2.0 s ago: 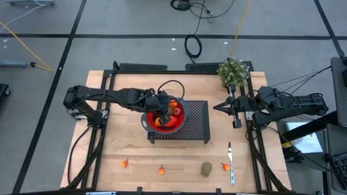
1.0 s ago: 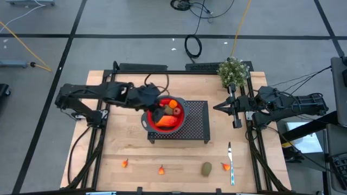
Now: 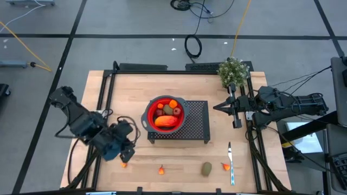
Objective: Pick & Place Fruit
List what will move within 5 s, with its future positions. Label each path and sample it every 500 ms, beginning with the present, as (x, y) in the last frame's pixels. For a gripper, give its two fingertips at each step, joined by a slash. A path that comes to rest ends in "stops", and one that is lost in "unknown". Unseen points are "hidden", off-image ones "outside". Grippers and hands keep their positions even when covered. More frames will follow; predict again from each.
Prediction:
robot's left gripper: (136, 145)/(136, 145) (127, 160)/(127, 160) (124, 169)/(124, 169) (122, 164)/(122, 164) (120, 161)/(124, 165) (118, 161)/(124, 167) (117, 161)/(123, 167) (118, 162)/(125, 168) (121, 162)/(127, 167) (120, 161)/(126, 167) (123, 162)/(126, 165)

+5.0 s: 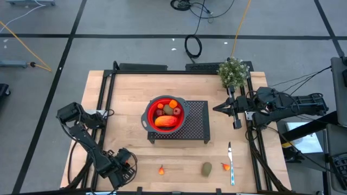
small orange-red pear: (125, 164) hidden (145, 171) (149, 159) (152, 152) (154, 145) (157, 139) (162, 139) (165, 144) (165, 144) (168, 141)
robot's left gripper: (123, 162)/(126, 165) (130, 168)/(132, 170) (151, 173)/(151, 177) (153, 154)/(154, 157) (155, 143)/(155, 144) (156, 141)/(155, 140) (160, 140)/(160, 139) (165, 137)/(164, 136) (169, 145)/(169, 147) (168, 143)/(168, 147) (169, 140)/(170, 144)

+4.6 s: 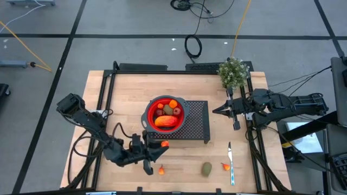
small orange-red pear: (165, 144) (169, 140) (174, 135) (177, 125) (175, 115) hidden hidden hidden hidden hidden (163, 108)
robot's left gripper: (168, 143)/(168, 147) (169, 138)/(170, 143) (177, 135)/(178, 140) (178, 123)/(179, 127) (171, 111)/(172, 114) (162, 104)/(164, 107) (164, 105)/(166, 108) (165, 105)/(167, 108) (164, 102)/(168, 108) (159, 101)/(164, 108) (156, 128)/(161, 133)

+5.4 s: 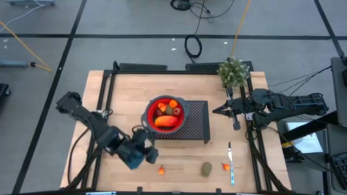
small orange-red pear: (161, 171) hidden hidden hidden hidden hidden hidden hidden hidden (176, 167) (184, 178)
robot's left gripper: (152, 151)/(159, 154) (157, 170)/(164, 171) (157, 172)/(165, 172) (157, 170)/(165, 170) (157, 169)/(165, 169) (156, 168)/(164, 169) (155, 171)/(163, 171) (158, 174)/(165, 174) (161, 173)/(163, 174) (179, 166)/(181, 169) (188, 174)/(189, 179)

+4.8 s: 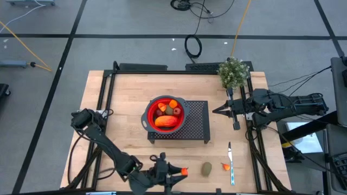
small orange-red pear: (184, 172) (184, 187) hidden (157, 194) (169, 145) (160, 138) (159, 129) (156, 109) (155, 91) (162, 92) (170, 93)
robot's left gripper: (186, 171)/(187, 175) (187, 187)/(186, 193) outside outside (172, 148)/(171, 152) (164, 138)/(165, 139) (162, 127)/(165, 129) (154, 105)/(158, 107) (154, 87)/(158, 89) (175, 92)/(177, 95) (175, 90)/(176, 92)

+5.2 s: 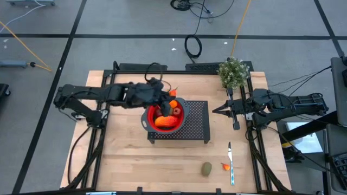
small orange-red pear: (172, 93) (163, 103) (160, 109) (159, 113) (159, 113) (158, 113) (157, 114) (155, 116) stops
robot's left gripper: (174, 95)/(175, 97) (162, 108)/(164, 109) (157, 113)/(158, 115) (159, 115)/(160, 117) (157, 114)/(158, 116) (156, 112)/(159, 118) (158, 114)/(160, 119) (157, 120)/(159, 122) (161, 129)/(161, 129) (156, 130)/(156, 131) (149, 125)/(149, 125)
robot's right gripper: (213, 111)/(213, 111) (213, 111)/(213, 111) (213, 111)/(213, 111) (212, 109)/(212, 109) (212, 108)/(212, 108) (212, 108)/(212, 108) (216, 122)/(216, 122) (224, 141)/(224, 141) (230, 160)/(230, 160) (232, 171)/(232, 171) (225, 167)/(225, 166)

